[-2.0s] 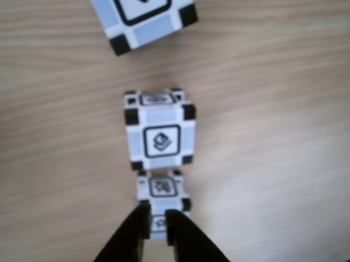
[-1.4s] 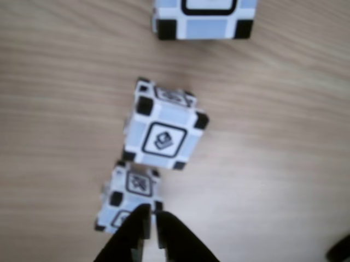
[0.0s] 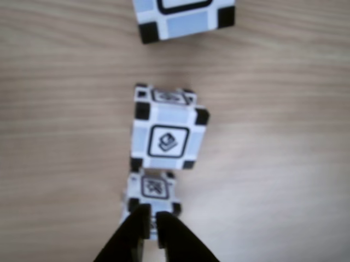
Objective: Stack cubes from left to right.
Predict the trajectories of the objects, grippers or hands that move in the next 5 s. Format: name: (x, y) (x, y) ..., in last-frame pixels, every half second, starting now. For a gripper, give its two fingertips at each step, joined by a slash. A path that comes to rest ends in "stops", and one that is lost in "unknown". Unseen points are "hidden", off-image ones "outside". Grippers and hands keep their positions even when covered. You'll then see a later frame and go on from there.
white cube with paperclip symbol: (184, 2) (205, 114) (232, 145) (232, 145) (244, 172) (258, 202) (267, 217) (263, 226) (241, 213) stops
white cube with layered diamond symbol: (168, 127) (166, 216) (169, 239) (170, 240) (176, 250) (182, 260) (180, 261) hidden hidden (126, 247) (136, 177)
black robot gripper: (146, 205)/(160, 212) (146, 205)/(160, 212) (146, 205)/(255, 211) (146, 205)/(334, 240) (146, 205)/(349, 246) (146, 205)/(349, 246) (146, 205)/(349, 245) (146, 205)/(342, 239) (144, 205)/(309, 218) stops

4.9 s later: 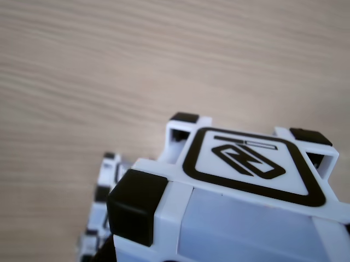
white cube with paperclip symbol: (241, 212) (241, 212) (241, 212) (241, 212) (241, 212) (241, 212) (241, 213) (247, 212) (253, 211) (221, 172) (190, 183)
white cube with layered diamond symbol: (139, 200) (121, 83) hidden hidden hidden hidden (148, 0) (161, 0) (175, 0) hidden (180, 11)
black robot gripper: (144, 205)/(307, 218) (144, 205)/(307, 218) (145, 205)/(308, 218) (145, 205)/(308, 218) (145, 205)/(308, 218) (145, 205)/(308, 218) (145, 205)/(308, 218) (145, 205)/(325, 231) (146, 205)/(343, 243) (146, 205)/(349, 248) (146, 205)/(349, 248)

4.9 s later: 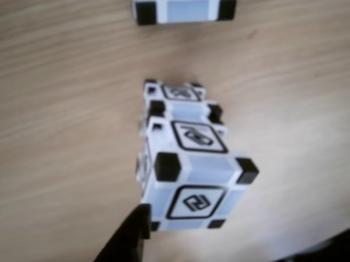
white cube with paperclip symbol: (195, 173) (173, 224) hidden hidden hidden hidden hidden hidden hidden hidden hidden
white cube with layered diamond symbol: (184, 0) (163, 53) (204, 107) (244, 161) (285, 214) (307, 191) (270, 166) (250, 181) (238, 205) (229, 227) (234, 239)
black robot gripper: (146, 205)/(349, 248) (146, 205)/(349, 248) (146, 205)/(349, 248) (146, 205)/(349, 248) (146, 205)/(349, 248) (146, 205)/(349, 248) (146, 205)/(349, 248) (146, 205)/(349, 248) (146, 205)/(349, 247) (146, 205)/(344, 242) (146, 205)/(313, 220)

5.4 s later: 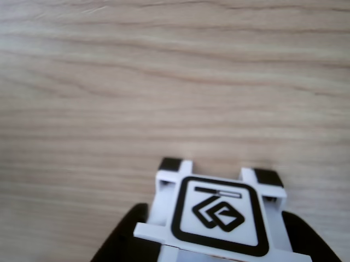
white cube with paperclip symbol: hidden hidden hidden (159, 217) (179, 163) (191, 137) (197, 131) (195, 132) (193, 133) (193, 134) (199, 140)

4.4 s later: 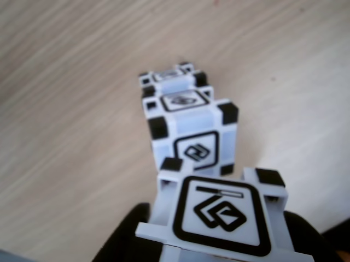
white cube with paperclip symbol: (191, 133) (197, 139) (203, 145) (200, 158) (197, 166) (197, 165) (199, 165) (199, 174) (194, 186) (188, 199) (174, 226)
white cube with layered diamond symbol: (220, 242) (220, 242) (220, 242) (220, 242) (220, 242) (220, 242) (220, 242) (219, 244) (217, 250) (215, 256) (206, 261)
black robot gripper: (145, 204)/(287, 212) (145, 204)/(287, 212) (145, 204)/(287, 212) (145, 204)/(287, 212) (145, 204)/(287, 212) (145, 204)/(287, 212) (145, 204)/(287, 212) (145, 204)/(296, 217) (145, 205)/(318, 227) (146, 205)/(341, 238) (146, 205)/(279, 228)

